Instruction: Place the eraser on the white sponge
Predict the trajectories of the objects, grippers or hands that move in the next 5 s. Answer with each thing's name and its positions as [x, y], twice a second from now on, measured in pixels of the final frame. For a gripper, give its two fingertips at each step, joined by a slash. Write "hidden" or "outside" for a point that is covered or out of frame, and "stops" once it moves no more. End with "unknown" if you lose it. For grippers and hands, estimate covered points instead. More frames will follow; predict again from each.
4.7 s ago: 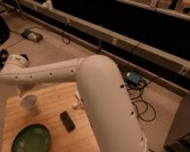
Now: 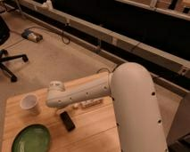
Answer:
robot's right gripper: [56, 112]/[74, 103] [62, 110]/[79, 103] [59, 111]/[77, 103] [57, 112]/[75, 103] [56, 118]/[74, 108] [55, 124]/[73, 112] [57, 125]/[75, 114] [59, 124]/[76, 114] [60, 124]/[77, 113] [61, 122]/[78, 113] [61, 121]/[79, 112]

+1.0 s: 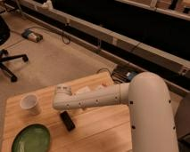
robot's right gripper: [59, 111]/[77, 103] [57, 112]/[75, 103] [56, 118]/[74, 108] [55, 124]/[73, 112] [57, 125]/[75, 114] [59, 124]/[76, 114] [60, 124]/[77, 113] [61, 122]/[78, 113] [61, 121]/[79, 112] [62, 120]/[80, 111] [65, 117]/[81, 111]

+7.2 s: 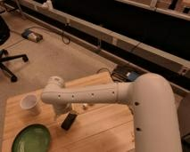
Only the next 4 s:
robot's right gripper: [58, 121]/[78, 114] [60, 121]/[81, 115] [60, 121]/[80, 115] [60, 121]/[80, 115] [62, 121]/[82, 116] [62, 121]/[82, 116] [62, 121]/[82, 116] [63, 121]/[81, 116] [69, 120]/[76, 118]

